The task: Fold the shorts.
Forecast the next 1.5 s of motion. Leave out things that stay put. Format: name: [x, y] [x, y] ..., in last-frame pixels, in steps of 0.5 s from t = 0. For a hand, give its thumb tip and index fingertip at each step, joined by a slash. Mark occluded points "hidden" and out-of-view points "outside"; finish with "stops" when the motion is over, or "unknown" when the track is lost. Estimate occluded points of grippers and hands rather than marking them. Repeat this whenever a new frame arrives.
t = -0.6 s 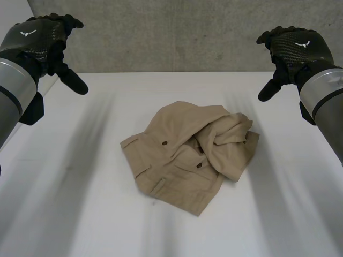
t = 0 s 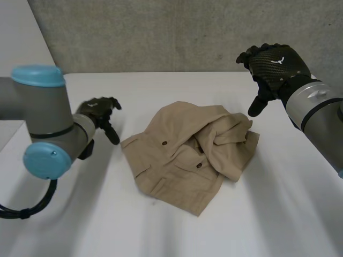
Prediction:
khaki shorts: [190, 152] [189, 152] [168, 139] [89, 85]
left robot hand: [116, 142]/[120, 108] [132, 150]/[136, 128] [113, 119]/[115, 110] [55, 18]/[54, 9]
right robot hand: [251, 114]/[237, 61] [248, 124]/[234, 74] stops

